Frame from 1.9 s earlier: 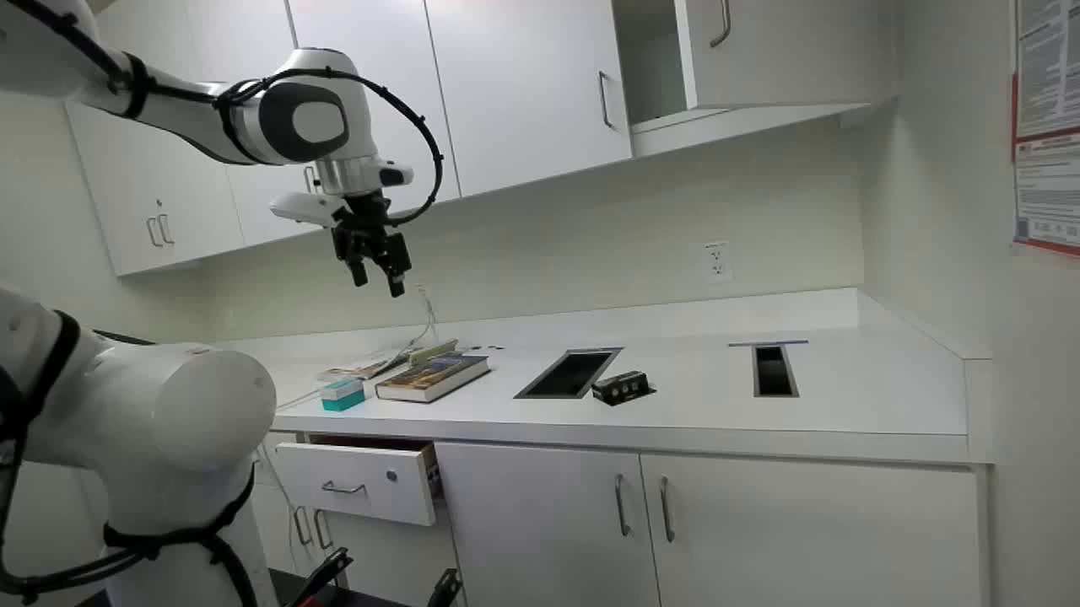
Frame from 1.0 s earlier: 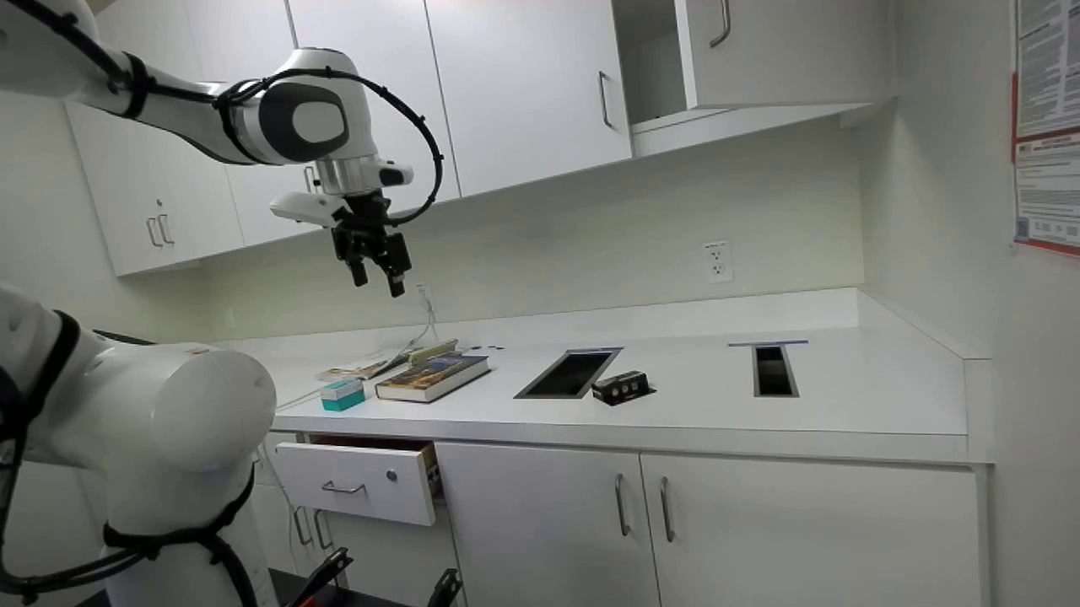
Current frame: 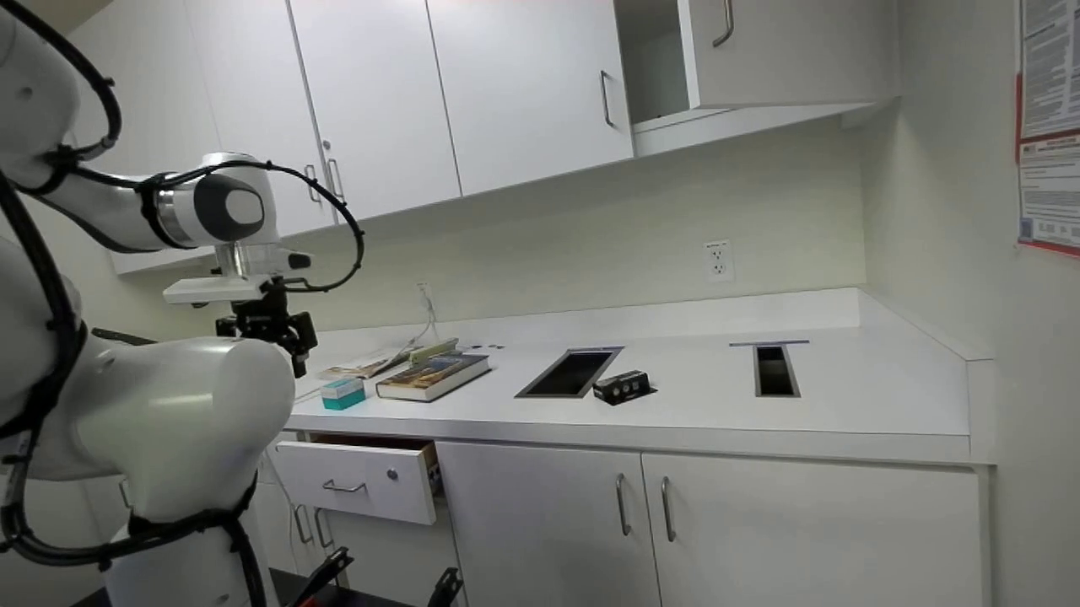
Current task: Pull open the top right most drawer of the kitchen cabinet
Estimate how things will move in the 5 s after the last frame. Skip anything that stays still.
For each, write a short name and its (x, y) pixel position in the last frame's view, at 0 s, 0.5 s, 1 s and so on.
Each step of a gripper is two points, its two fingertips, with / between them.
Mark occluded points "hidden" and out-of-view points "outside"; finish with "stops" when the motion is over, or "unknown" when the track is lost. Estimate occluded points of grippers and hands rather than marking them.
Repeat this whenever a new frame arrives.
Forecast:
gripper: (300, 376)/(252, 377) (303, 373)/(255, 375) (257, 383)/(200, 395) (247, 433)/(189, 456) (265, 462)/(215, 492) (262, 465)/(213, 495) (262, 471)/(226, 508) (281, 473)/(255, 513) (289, 468)/(268, 509) (299, 476)/(285, 519) (308, 483)/(295, 527)

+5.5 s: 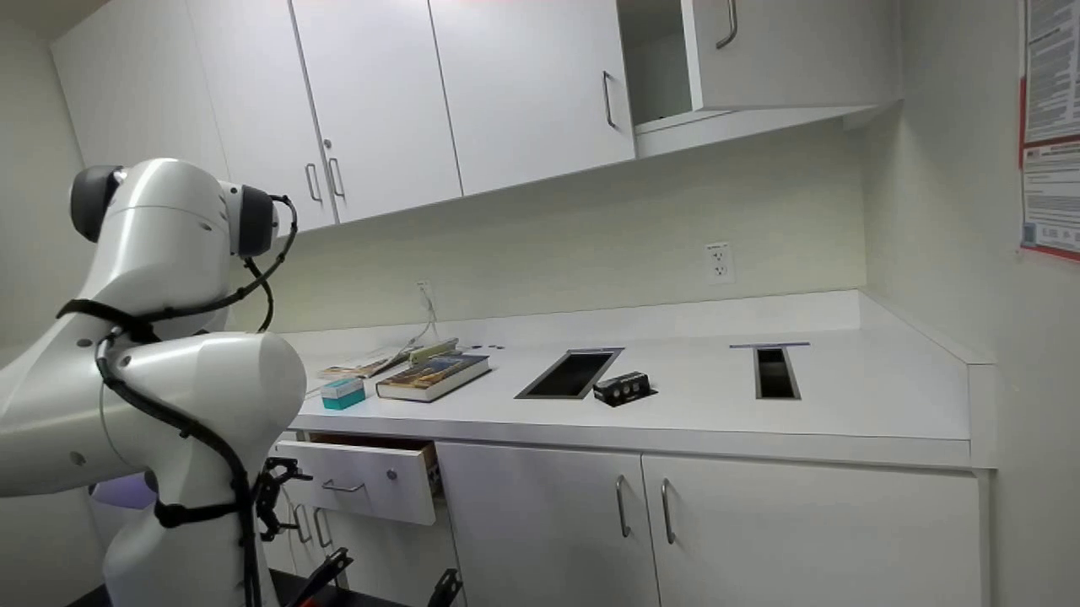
gripper: (308, 482)/(295, 526) (308, 482)/(295, 526) (302, 482)/(293, 525) (309, 472)/(309, 514) (315, 475)/(317, 516) (317, 462)/(325, 500) (322, 470)/(328, 494) (327, 487)/(328, 489) (329, 483)/(330, 489) (334, 468)/(336, 493) (338, 482)/(338, 487)

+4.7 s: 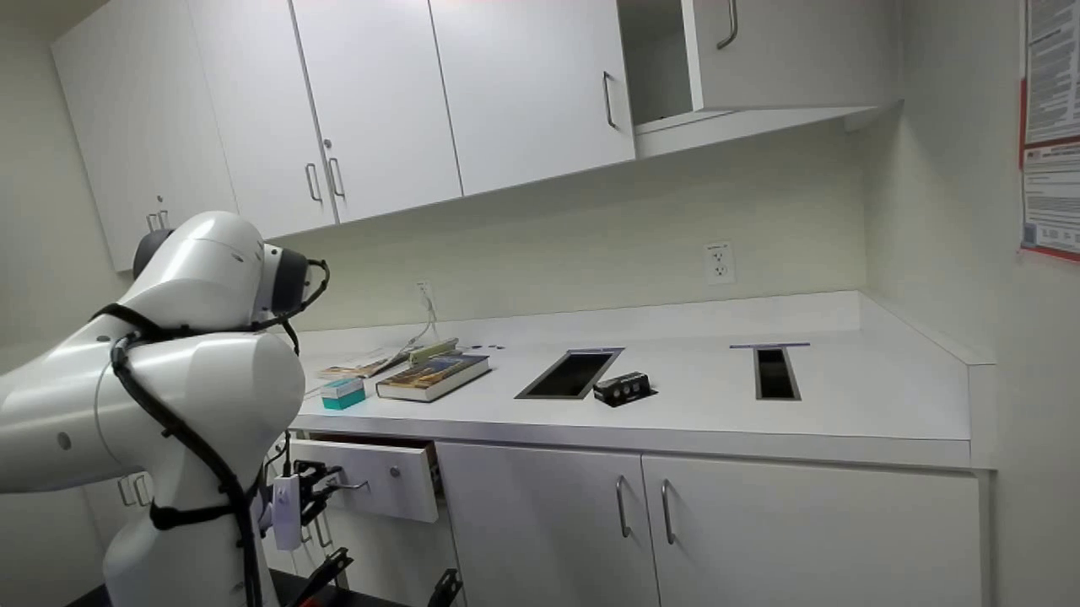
white drawer with metal handle: (364, 475) (364, 476) (359, 479) (351, 485) (343, 491) (336, 495) (328, 499) stops
gripper: (337, 470)/(338, 487) (337, 482)/(337, 487) (329, 488)/(329, 492) (309, 502)/(309, 507) (293, 513)/(294, 517) (272, 528)/(272, 533) (255, 540)/(255, 545) (219, 566)/(219, 571) (215, 565)/(215, 589) (201, 528)/(189, 579) (195, 477)/(170, 525)

